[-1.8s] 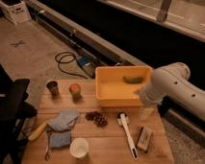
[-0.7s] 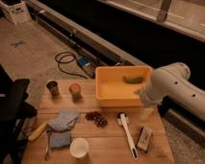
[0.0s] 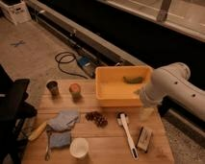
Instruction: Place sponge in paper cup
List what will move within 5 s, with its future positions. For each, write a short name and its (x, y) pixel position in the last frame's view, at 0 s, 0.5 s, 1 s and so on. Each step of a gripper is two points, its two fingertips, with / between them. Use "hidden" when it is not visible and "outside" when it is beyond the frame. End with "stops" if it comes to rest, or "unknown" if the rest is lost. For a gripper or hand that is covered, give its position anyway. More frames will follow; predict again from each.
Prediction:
robot's right gripper: (140, 118)/(134, 94) (140, 118)/(134, 93) (122, 114)/(114, 91) (100, 115)/(89, 93) (94, 117)/(81, 96) (91, 117)/(78, 97) (80, 121)/(65, 103) (77, 127)/(61, 110) (75, 132)/(58, 116) (74, 132)/(57, 117) (71, 139)/(53, 125)

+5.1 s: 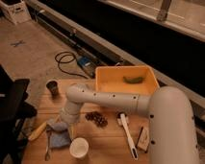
blue sponge: (60, 140) (60, 140) (60, 140) (60, 140) (60, 141) (60, 142) (61, 143) (60, 141) (60, 140) (59, 137) (60, 131)
robot's right gripper: (71, 140)/(53, 126) (71, 146)/(54, 132) (71, 149)/(53, 134) (70, 148)/(55, 135) (65, 145)/(60, 140) (63, 142)/(62, 141) (63, 142)/(62, 141) (63, 142)/(62, 141) (62, 140)/(61, 139) (63, 138)/(61, 137) (63, 127)/(62, 126)

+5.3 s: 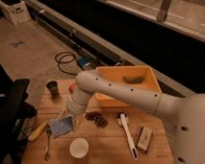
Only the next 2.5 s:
blue sponge: (62, 127) (65, 136) (73, 143) (77, 145) (76, 144) (76, 144)
robot's right gripper: (67, 126)/(65, 125) (70, 135)/(68, 134) (77, 142)/(76, 141) (84, 148)/(81, 144) (87, 154)/(74, 137) (90, 154)/(72, 133)

